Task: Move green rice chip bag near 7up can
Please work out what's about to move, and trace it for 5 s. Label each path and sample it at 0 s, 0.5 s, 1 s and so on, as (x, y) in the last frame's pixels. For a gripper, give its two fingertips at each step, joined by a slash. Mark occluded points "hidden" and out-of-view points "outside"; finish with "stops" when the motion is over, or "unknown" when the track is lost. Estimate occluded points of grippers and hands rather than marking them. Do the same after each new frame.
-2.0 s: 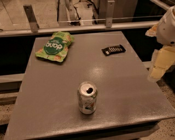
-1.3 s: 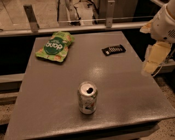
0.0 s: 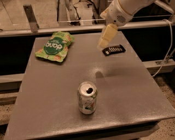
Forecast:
green rice chip bag: (55, 47) (55, 47) (55, 47) (55, 47) (55, 47) (52, 48) (49, 48) (49, 50) (52, 48) (53, 47) (52, 50)
robot gripper: (100, 48)/(101, 15) (94, 49)/(97, 17) (82, 48)/(88, 21) (72, 46)/(82, 24) (65, 44)/(76, 28) (61, 44)/(70, 33) (57, 43)/(64, 38) (58, 44)/(60, 42) (59, 41)/(61, 39) (60, 39)/(62, 37) (59, 42)/(61, 40)

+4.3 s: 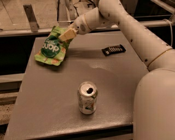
green rice chip bag: (54, 46) (52, 49) (51, 52) (51, 57) (54, 64) (57, 72) (61, 79) (66, 80) (71, 81) (74, 80) (77, 78)
robot gripper: (60, 39)/(62, 37) (59, 41)/(61, 39) (58, 44)/(61, 41) (59, 48)/(62, 45) (64, 55)/(66, 52) (68, 62)/(70, 59) (72, 70)/(74, 67) (78, 72)/(80, 68) (83, 72)/(85, 69) (85, 72)/(91, 66) (85, 75)/(104, 57)

